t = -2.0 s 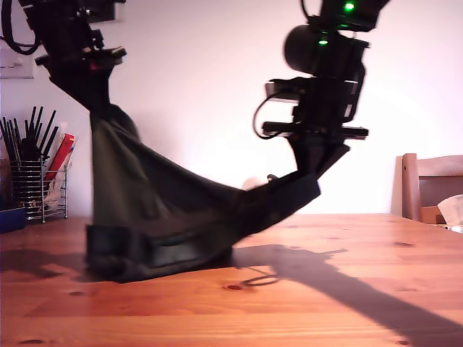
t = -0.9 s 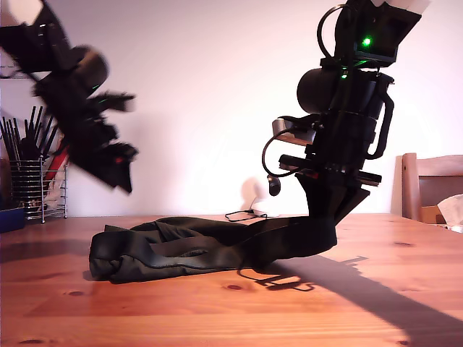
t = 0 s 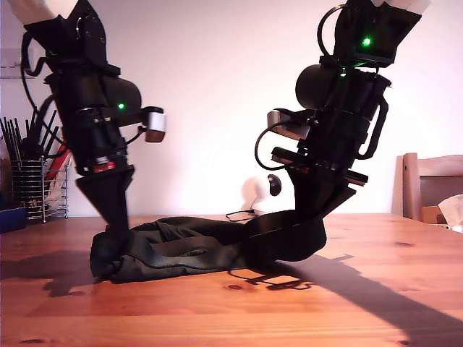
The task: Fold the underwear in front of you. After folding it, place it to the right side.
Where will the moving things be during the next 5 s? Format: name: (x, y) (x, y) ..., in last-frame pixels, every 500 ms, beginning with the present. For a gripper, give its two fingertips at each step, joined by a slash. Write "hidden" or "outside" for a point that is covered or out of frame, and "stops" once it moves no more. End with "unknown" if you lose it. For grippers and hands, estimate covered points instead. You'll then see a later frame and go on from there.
dark olive underwear: (204, 247) (199, 250) (201, 250) (203, 249) (204, 249) (203, 249) (199, 256) (194, 268) (189, 280) (187, 285) (187, 285)
robot's left gripper: (126, 238)/(128, 239) (93, 246)/(93, 245) (118, 262)/(118, 262) (152, 228)/(152, 228) (151, 221)/(164, 219) (146, 267)/(157, 265) (138, 284)/(138, 284) (145, 271)/(145, 272) (153, 283)/(153, 283) (143, 270)/(148, 278) (168, 259)/(187, 255)
robot's right gripper: (299, 235)/(300, 235) (296, 234)/(296, 234) (308, 235)/(309, 235) (309, 235)/(310, 235) (310, 235)/(310, 235) (309, 235)/(310, 235) (309, 235)/(310, 235) (327, 240)/(330, 241) (340, 196)/(350, 201) (333, 191)/(342, 197) (299, 187)/(308, 193)

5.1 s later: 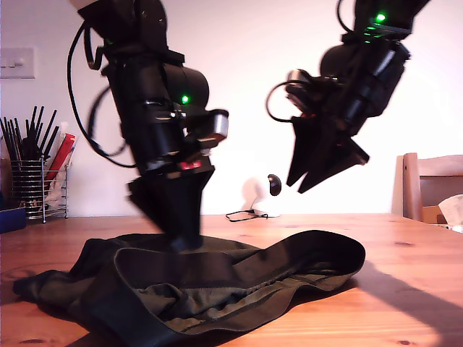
dark olive underwear: (187, 285) (187, 285) (187, 285) (190, 280) (188, 278) (187, 276) (188, 276) (190, 275) (190, 274) (185, 273) (178, 270)
robot's left gripper: (178, 252)/(193, 249) (189, 232)/(189, 232) (189, 252)/(189, 252) (189, 264)/(189, 264) (186, 262)/(186, 262) (172, 259)/(172, 259) (174, 257)/(175, 257) (178, 259)/(178, 259) (181, 257)/(181, 257) (176, 256)/(176, 256) (168, 255)/(168, 255)
robot's right gripper: (293, 187)/(302, 194) (272, 188)/(273, 188) (254, 198)/(254, 198) (241, 198)/(242, 198) (243, 266)/(243, 267) (272, 282)/(273, 282) (275, 282)/(276, 282) (222, 267)/(223, 268) (151, 246)/(152, 247) (132, 262)/(133, 263) (132, 300)/(133, 301)

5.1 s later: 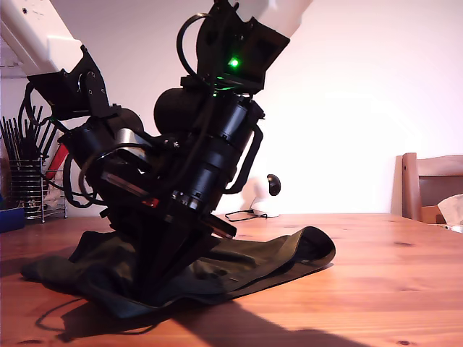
dark olive underwear: (176, 270) (176, 270) (176, 270) (173, 271) (156, 276) (122, 292) (120, 295) (133, 291) stops
robot's left gripper: (168, 255)/(168, 255) (171, 246)/(171, 246) (186, 214)/(186, 213) (150, 236)/(162, 228) (151, 272)/(165, 267) (81, 310)/(98, 304) (118, 301)/(134, 296) (166, 223)/(174, 221) (72, 230)/(94, 226) (39, 277)/(67, 269) (40, 233)/(65, 224)
robot's right gripper: (134, 300)/(135, 301) (148, 240)/(149, 241) (260, 212)/(264, 213) (255, 197)/(269, 200) (257, 193)/(271, 196) (260, 192)/(273, 194) (252, 187)/(265, 191) (251, 195)/(265, 198) (251, 195)/(265, 199) (260, 193)/(274, 197) (252, 187)/(265, 193)

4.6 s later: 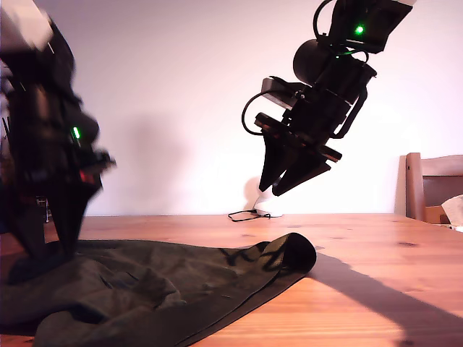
dark olive underwear: (133, 291) (133, 291) (133, 291) (133, 291) (133, 291) (133, 291) (132, 289) (127, 285) (109, 283) (98, 293) (101, 294)
robot's left gripper: (41, 268)/(68, 260) (39, 237)/(64, 228) (29, 273)/(51, 265) (24, 264)/(45, 260) (14, 249)/(36, 245) (15, 267)/(37, 262) (33, 264)/(36, 263) (34, 191)/(35, 191) outside outside outside
robot's right gripper: (261, 192)/(275, 196) (244, 182)/(257, 189) (243, 183)/(256, 191) (228, 183)/(240, 191) (226, 183)/(239, 191) (221, 182)/(234, 191) (220, 180)/(232, 189) (217, 177)/(230, 185) (194, 184)/(207, 192) (200, 254)/(216, 259) (196, 241)/(213, 250)

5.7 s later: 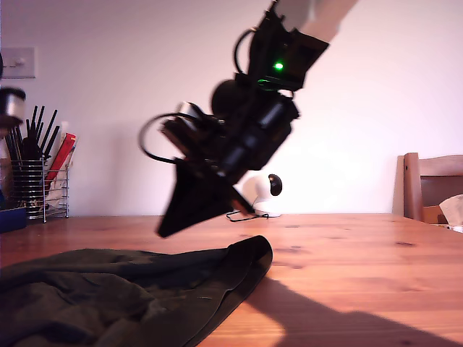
dark olive underwear: (105, 296) (105, 296) (105, 296) (106, 295) (123, 285) (150, 277) (193, 270) (247, 261) (280, 255) stops
robot's left gripper: outside outside outside outside (0, 246)/(1, 246) (28, 251)/(28, 251) (46, 217)/(59, 214) (100, 197)/(113, 191) (153, 177)/(165, 173) (206, 194)/(216, 199) (222, 232)/(232, 237)
robot's right gripper: (151, 234)/(152, 235) (95, 229)/(96, 229) (93, 272)/(94, 272) (102, 274)/(103, 274) (143, 264)/(143, 264) (177, 258)/(177, 258) (233, 251)/(233, 251) (275, 245)/(275, 245) (284, 213)/(284, 213) (287, 186)/(297, 186) (286, 186)/(301, 187)

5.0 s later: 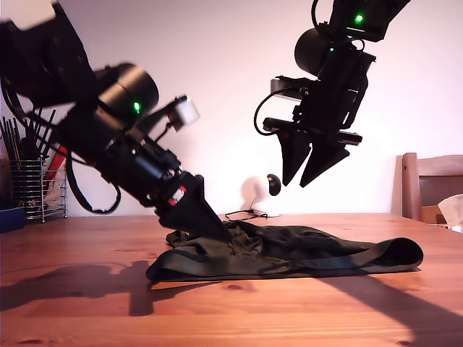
dark olive underwear: (280, 255) (280, 255) (280, 255) (281, 254) (280, 251) (258, 253) (228, 254) (204, 255) (193, 256) (187, 257) (187, 257)
robot's left gripper: (222, 232)/(232, 237) (242, 233)/(252, 235) (235, 261)/(245, 264) (242, 265)/(243, 265) (248, 216)/(248, 216) (185, 234)/(186, 234) (150, 219)/(151, 219) (90, 232)/(90, 232) (107, 228)/(121, 221) (193, 207)/(197, 207) (186, 234)/(189, 235)
robot's right gripper: (286, 186)/(301, 187) (284, 185)/(299, 186) (283, 184)/(298, 185) (283, 184)/(298, 185) (283, 184)/(298, 185) (283, 184)/(298, 185) (283, 184)/(298, 185) (281, 184)/(296, 186) (279, 184)/(294, 186) (279, 184)/(294, 186) (253, 181)/(267, 186)

